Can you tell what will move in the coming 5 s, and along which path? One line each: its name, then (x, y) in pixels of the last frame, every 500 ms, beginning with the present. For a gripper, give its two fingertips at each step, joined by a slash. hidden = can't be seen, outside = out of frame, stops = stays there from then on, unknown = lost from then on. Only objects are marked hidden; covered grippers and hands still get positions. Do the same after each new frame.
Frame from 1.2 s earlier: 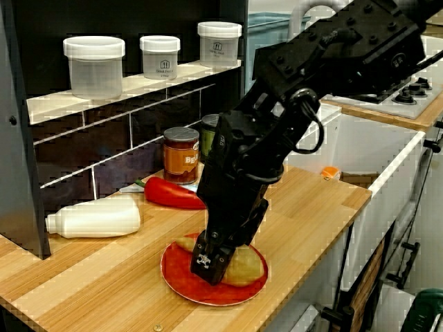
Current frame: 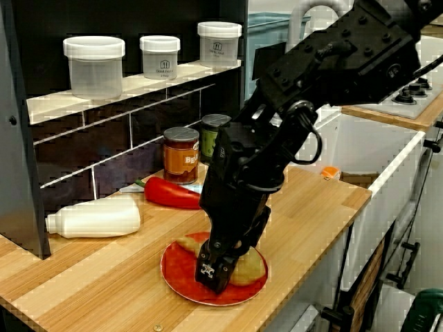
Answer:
toy chicken drumstick: (230, 259) (230, 259) (230, 258) (230, 245) (250, 227) (275, 208) (300, 190) (304, 189) (308, 187) stops
red plate: (215, 269) (214, 268) (214, 267) (210, 262) (206, 257) (202, 253) (199, 248) stops
black robot gripper: (210, 288)/(242, 257) (212, 288)/(242, 257) (214, 287)/(243, 258) (217, 271)/(244, 243) (237, 250)/(263, 224) (262, 230)/(286, 207) (287, 210)/(309, 189) (292, 209)/(313, 188) (296, 208)/(318, 188) (300, 207)/(322, 187) (300, 207)/(322, 187)

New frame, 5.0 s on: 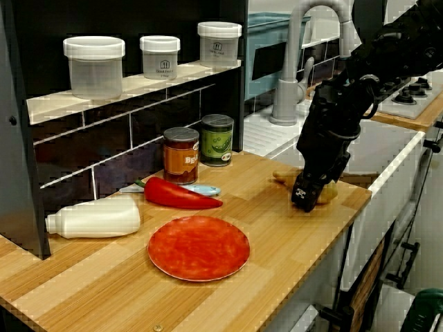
toy chicken drumstick: (311, 186) (316, 189) (317, 190) (312, 190) (309, 190) (307, 190) (305, 190) (304, 192) (302, 193) (314, 188) (321, 185)
black robot gripper: (300, 207)/(322, 187) (306, 207)/(330, 185) (309, 200)/(334, 176) (308, 184)/(332, 159) (303, 182)/(327, 158) (295, 200)/(315, 182) (287, 217)/(303, 206) (275, 224)/(289, 219) (263, 232)/(274, 231) (273, 209)/(286, 209) (279, 195)/(293, 195)

